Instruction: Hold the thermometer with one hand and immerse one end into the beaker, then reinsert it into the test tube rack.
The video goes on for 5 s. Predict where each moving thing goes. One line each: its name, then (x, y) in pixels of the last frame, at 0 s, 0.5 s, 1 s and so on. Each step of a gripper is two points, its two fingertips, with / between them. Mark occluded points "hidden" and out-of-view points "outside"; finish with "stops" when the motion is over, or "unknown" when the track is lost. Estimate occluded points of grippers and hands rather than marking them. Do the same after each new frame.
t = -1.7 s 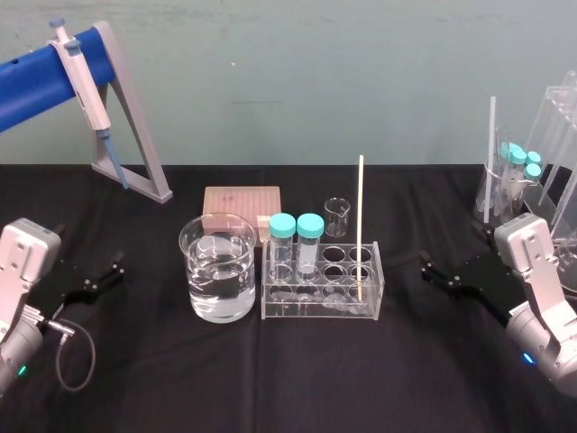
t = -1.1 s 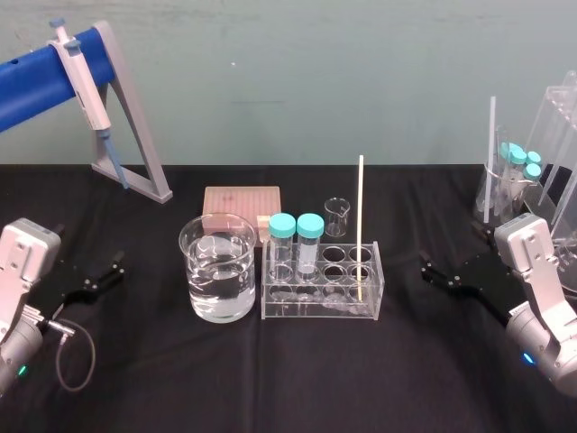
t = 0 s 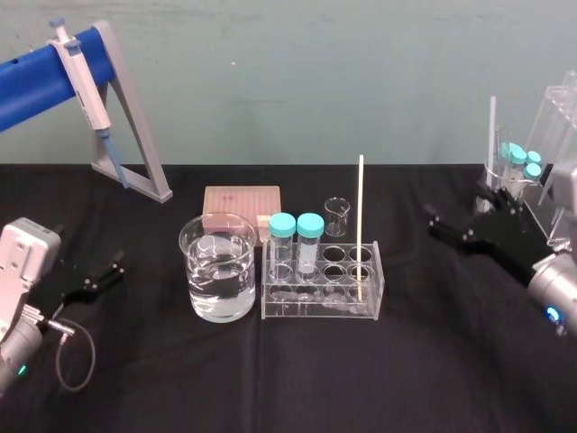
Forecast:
thin white thermometer: (361, 227) (361, 227) (361, 227) (361, 227) (361, 227) (361, 227) (361, 227) (361, 227) (362, 217) (379, 168) (359, 91)
robot's right gripper: (424, 208)/(472, 186) (410, 166)/(447, 159) (366, 170)/(395, 166) (339, 191)/(368, 186) (331, 198)/(361, 192) (333, 196)/(359, 191) (342, 194)/(353, 191) (349, 193)/(351, 193) (351, 183)/(353, 183) (369, 135)/(371, 134) (350, 58)/(353, 56)

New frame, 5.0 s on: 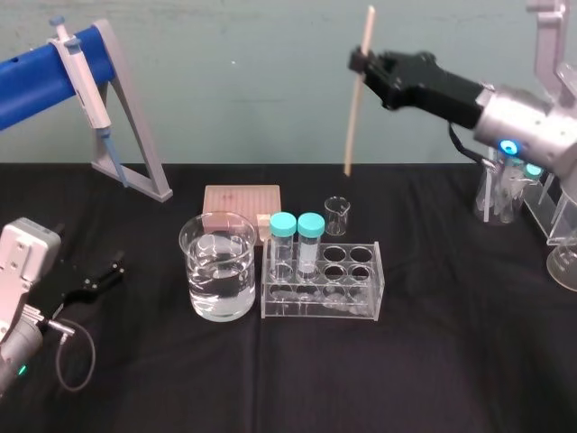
thin white thermometer: (359, 91) (281, 102) (230, 127) (219, 175) (214, 194) (214, 202) (215, 207) stops
robot's right gripper: (350, 58)/(353, 56) (265, 31)/(268, 29) (207, 102)/(209, 99) (197, 145)/(199, 142) (194, 160)/(196, 158) (193, 168)/(195, 166) (195, 175)/(197, 173) stops

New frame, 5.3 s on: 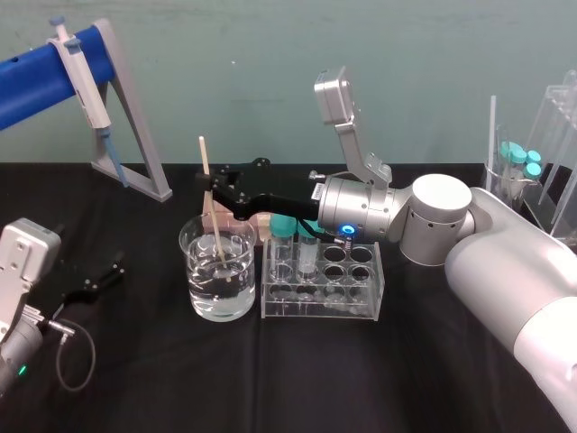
thin white thermometer: (215, 209) (215, 209) (215, 209) (215, 209) (215, 209) (212, 201) (244, 181) (300, 157) (351, 143) (373, 170) (365, 182)
robot's right gripper: (194, 178)/(196, 175) (194, 178)/(196, 175) (194, 178)/(196, 175) (194, 178)/(196, 175) (194, 178)/(196, 175) (191, 171)/(193, 168) (203, 126)/(206, 123) (265, 66)/(268, 64) (346, 112)/(349, 111) (367, 138)/(370, 136) (355, 149)/(358, 148)

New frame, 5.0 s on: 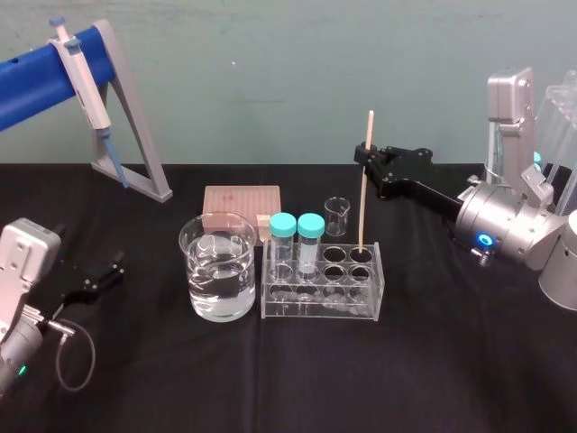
thin white thermometer: (365, 182) (360, 196) (355, 208) (355, 209) (354, 211) (357, 214) (357, 216) (358, 215) (358, 218) (355, 228) (355, 228)
robot's right gripper: (355, 149)/(358, 148) (348, 166)/(350, 164) (344, 177)/(347, 176) (344, 180)/(347, 178) (343, 180)/(346, 179) (346, 184)/(348, 182) (344, 189)/(346, 187) (343, 189)/(346, 187) (333, 192)/(351, 181) (325, 197)/(359, 176) (393, 143)/(443, 131)

